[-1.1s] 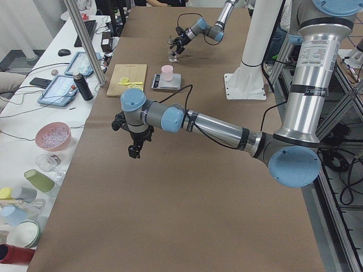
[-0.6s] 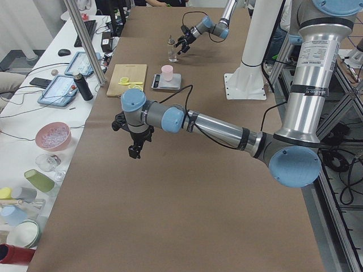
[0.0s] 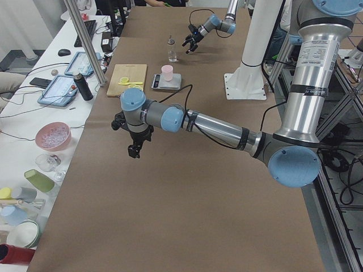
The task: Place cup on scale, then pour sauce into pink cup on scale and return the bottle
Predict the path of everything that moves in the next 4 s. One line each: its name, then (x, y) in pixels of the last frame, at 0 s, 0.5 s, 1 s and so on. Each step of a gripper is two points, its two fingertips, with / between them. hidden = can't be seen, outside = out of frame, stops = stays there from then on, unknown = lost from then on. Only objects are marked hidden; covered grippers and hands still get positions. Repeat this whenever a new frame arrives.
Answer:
robot's left gripper: (138, 157)/(149, 142) (138, 157)/(148, 142) (138, 157)/(148, 141) (139, 159)/(149, 144) (142, 168)/(151, 151) (143, 178)/(151, 160) (146, 187)/(153, 168) (140, 191)/(147, 172) (136, 187)/(145, 168)
robot's right gripper: (186, 53)/(183, 46) (189, 42)/(186, 36) (182, 34)/(179, 28) (168, 26)/(167, 21) (164, 13)/(164, 8) (168, 6)/outside (173, 8)/(173, 2) stops

